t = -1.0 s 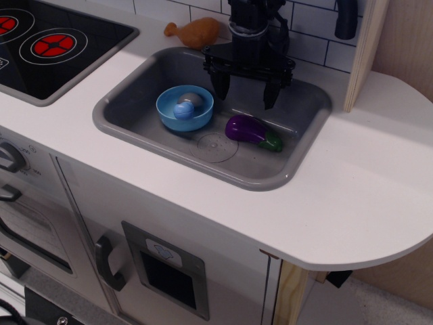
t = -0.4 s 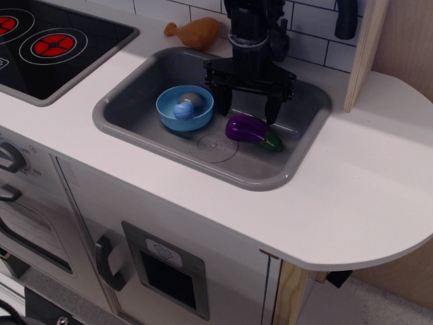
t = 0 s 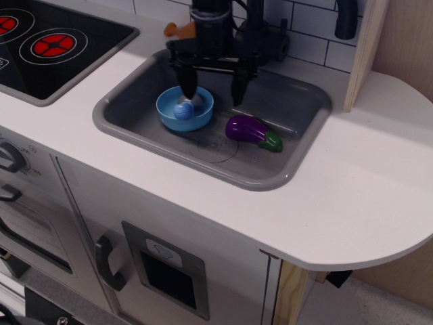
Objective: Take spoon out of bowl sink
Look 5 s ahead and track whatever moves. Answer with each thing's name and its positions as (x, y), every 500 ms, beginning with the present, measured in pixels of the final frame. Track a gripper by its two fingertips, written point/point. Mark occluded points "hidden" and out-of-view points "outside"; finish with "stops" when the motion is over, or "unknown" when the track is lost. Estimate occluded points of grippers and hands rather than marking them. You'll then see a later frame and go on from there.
blue-handled gray spoon: (187, 106) (187, 106) (187, 106) (188, 107) (189, 109) (188, 104) (189, 91) (189, 90) (189, 93) (207, 126) (234, 157)
black robot gripper: (189, 99)/(237, 106) (174, 94)/(222, 103) (158, 104)/(205, 113) (160, 109)/(205, 118) (156, 119)/(202, 129) (165, 116)/(198, 123) (174, 106)/(200, 109) (168, 107)/(194, 109) (160, 110)/(185, 114) (175, 137)/(201, 144) (200, 162)/(226, 171)

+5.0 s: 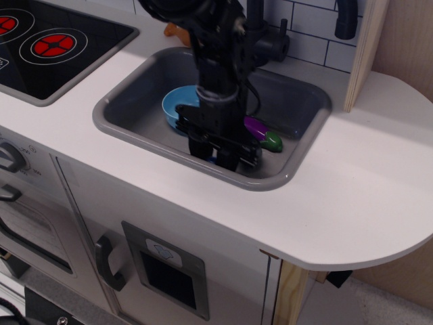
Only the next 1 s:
black robot gripper: (200, 162)/(226, 171) (200, 164)/(227, 174) (187, 156)/(228, 172)

